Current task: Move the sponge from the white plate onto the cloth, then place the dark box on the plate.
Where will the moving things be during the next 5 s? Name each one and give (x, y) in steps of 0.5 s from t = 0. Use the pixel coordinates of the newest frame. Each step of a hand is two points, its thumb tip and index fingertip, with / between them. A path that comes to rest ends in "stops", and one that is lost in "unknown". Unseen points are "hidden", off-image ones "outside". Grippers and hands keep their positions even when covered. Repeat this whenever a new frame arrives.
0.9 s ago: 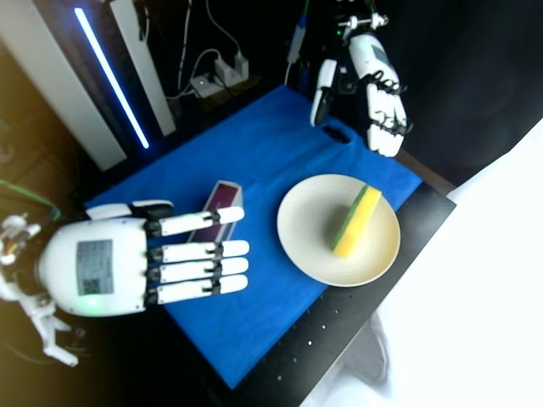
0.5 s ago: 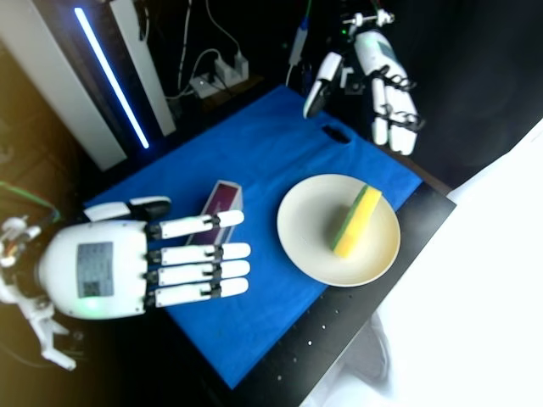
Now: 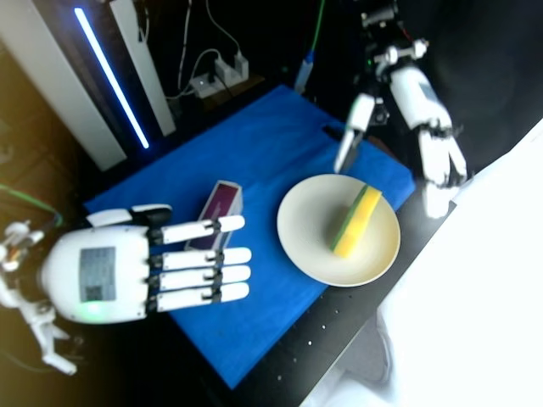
yellow and green sponge: (356, 221) (356, 221) (350, 211) (336, 187) (298, 123) (276, 139) (275, 142) (275, 143) (276, 142) stops
dark maroon box: (215, 219) (215, 219) (215, 219) (215, 219) (215, 219) (215, 219) (214, 218) (220, 217) (261, 215) (303, 214) (335, 215)
left robot hand: (170, 212)/(243, 221) (169, 211)/(243, 220) (171, 209)/(245, 223) (173, 206)/(246, 223) (174, 197)/(248, 211) (173, 197)/(247, 213) (177, 208)/(247, 222) (197, 226)/(245, 230) (241, 221)/(293, 225) (285, 216)/(341, 219) (318, 211)/(383, 216)
right robot hand: (339, 171)/(433, 215) (333, 195)/(396, 245) (342, 187)/(376, 221) (340, 165)/(350, 184) (301, 102)/(305, 118) (274, 111)/(286, 135) (244, 84)/(292, 131) (243, 87)/(286, 128) (239, 88)/(281, 130) (235, 89)/(275, 131) (231, 89)/(269, 133)

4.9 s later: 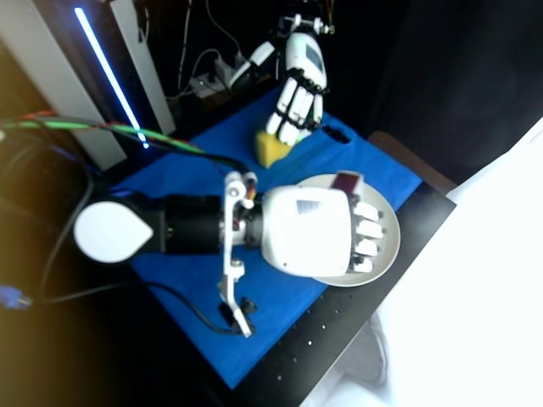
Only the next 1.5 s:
dark maroon box: (337, 213) (329, 225) stops
left robot hand: (321, 212)/(379, 215) (307, 209)/(397, 218) (226, 167)/(329, 172) (103, 133)/(132, 141)
right robot hand: (232, 89)/(270, 132) (228, 89)/(266, 134) (253, 77)/(328, 100) (277, 33)/(391, 58)

